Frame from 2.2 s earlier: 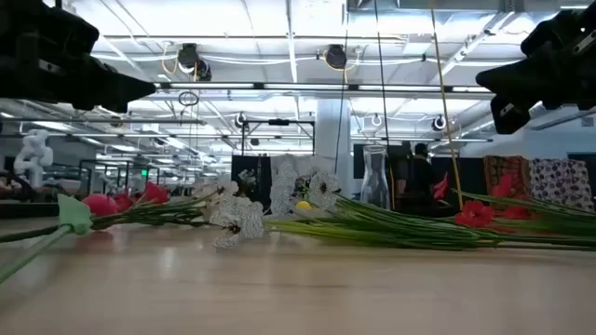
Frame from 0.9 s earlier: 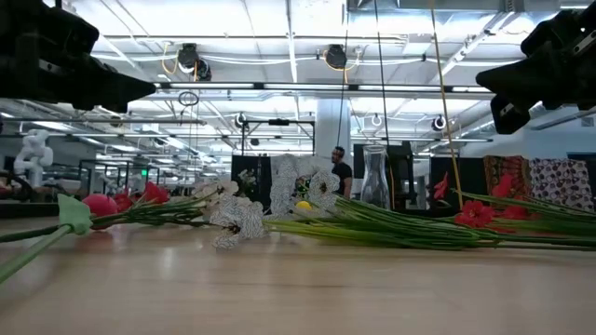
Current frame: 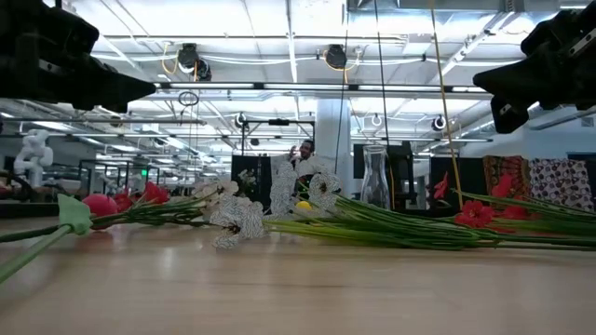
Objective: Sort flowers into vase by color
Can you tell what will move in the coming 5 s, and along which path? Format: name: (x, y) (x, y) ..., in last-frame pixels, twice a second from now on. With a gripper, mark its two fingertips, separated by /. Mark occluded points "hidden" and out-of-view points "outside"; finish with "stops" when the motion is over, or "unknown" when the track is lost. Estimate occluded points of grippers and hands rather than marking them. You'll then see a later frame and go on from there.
bunch of small red flowers: (517, 210) (517, 210) (517, 210) (517, 210) (517, 210) (517, 210) (517, 214) (509, 210) (475, 184) (417, 86) (385, 58)
robot's right gripper: (474, 82)/(474, 82) (472, 82)/(472, 82) (452, 62)/(452, 62) (490, 109)/(491, 110) (541, 146)/(547, 147) (585, 204)/(586, 201) outside (594, 249)/(592, 247) (504, 206)/(505, 206) (423, 104)/(423, 104) (386, 66)/(386, 66)

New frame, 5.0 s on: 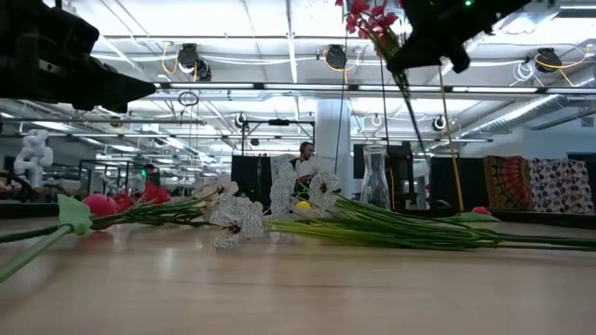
bunch of small red flowers: (385, 58) (375, 54) (366, 75) (360, 96) (359, 108) (358, 117) stops
robot's left gripper: (151, 90)/(150, 90) (151, 90)/(150, 90) (151, 90)/(150, 90) (151, 90)/(150, 90) (151, 90)/(150, 90) (151, 90)/(150, 90) (151, 90)/(150, 90) (152, 88)/(151, 87) (167, 112)/(167, 112) (198, 129)/(198, 128) (197, 151)/(208, 143)
robot's right gripper: (386, 66)/(386, 66) (373, 45)/(373, 45) (363, 76)/(363, 76) (362, 111)/(363, 111) (366, 126)/(373, 129) (388, 117)/(400, 124) (440, 150)/(450, 156) stops

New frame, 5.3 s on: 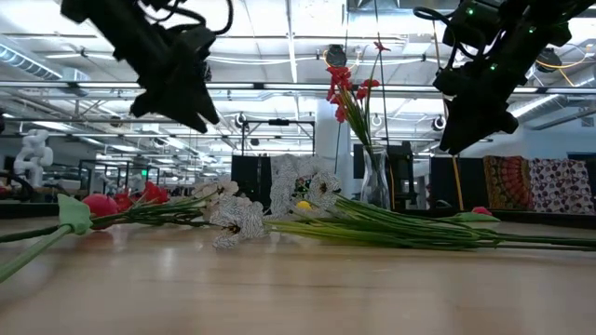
bunch of pale pink flowers: (158, 210) (158, 210) (158, 210) (161, 212) (186, 174) (216, 107) (217, 55) (161, 24) (76, 15) hidden hidden
red rose with long green stem: (61, 232) (61, 232) (61, 232) (56, 231) (74, 221) (80, 237) (76, 251) stops
robot's left gripper: (205, 129)/(215, 121) (176, 157)/(191, 154) (157, 200)/(173, 202) (163, 227)/(172, 229) (190, 185)/(191, 185) (217, 98)/(218, 97) (234, 39)/(235, 39) outside outside outside outside
robot's right gripper: (441, 150)/(449, 154) (442, 150)/(449, 154) (453, 170)/(461, 172) (452, 169)/(459, 172) (444, 157)/(449, 161) (444, 145)/(448, 150) (459, 153)/(462, 158) (454, 151)/(455, 160) (449, 147)/(450, 159) (448, 146)/(450, 159) (444, 145)/(447, 157)

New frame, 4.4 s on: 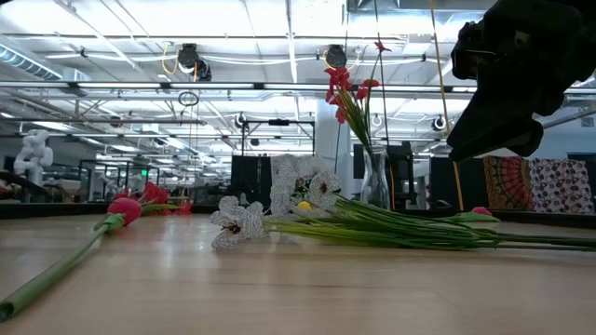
robot's right gripper: (448, 146)/(451, 159) (444, 145)/(447, 157) (440, 138)/(443, 152) (438, 138)/(441, 151) (434, 137)/(438, 150) (434, 136)/(438, 149) stops

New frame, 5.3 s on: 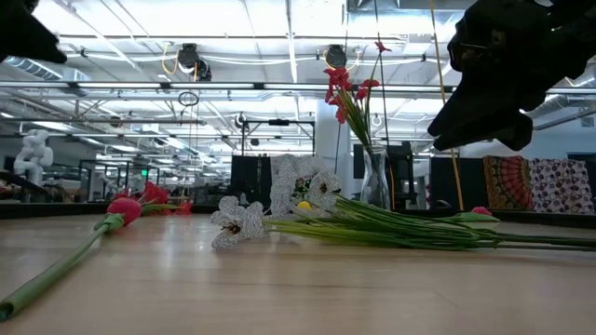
robot's left gripper: (65, 59)/(56, 44) (73, 127)/(76, 122) (96, 131)/(102, 128) (117, 145)/(123, 147) (133, 163)/(141, 161) (138, 162)/(146, 160) (143, 159)/(152, 156) (144, 158)/(153, 156) (144, 160)/(153, 158) (143, 165)/(151, 165) (143, 165)/(151, 165)
robot's right gripper: (429, 135)/(434, 147) (413, 137)/(420, 147) (402, 143)/(411, 151) (397, 146)/(407, 154) (413, 169)/(426, 175) (430, 182)/(444, 186) (452, 190)/(467, 193) (463, 195)/(477, 198) (459, 184)/(464, 186) (464, 206)/(475, 208) (461, 212)/(475, 214)

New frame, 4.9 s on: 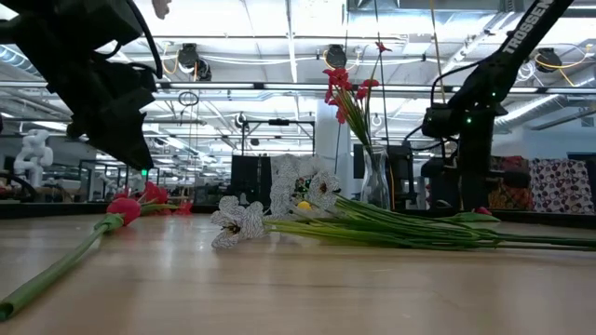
bunch of pale pink flowers: (160, 6) (144, 9) stops
red rose with long green stem: (468, 218) (468, 219) (468, 212) (466, 168) (460, 118) (417, 68) (389, 78) (379, 102) (384, 109) (388, 117) (392, 123)
robot's right gripper: (460, 211)/(474, 213) (459, 223)/(466, 224) (456, 216)/(457, 216) (447, 149)/(447, 149) (442, 80)/(442, 80) (413, 20)/(413, 20) (388, 21)/(388, 21) (372, 46)/(372, 46) (358, 75)/(359, 76) (371, 67)/(379, 69) (384, 80)/(393, 85)

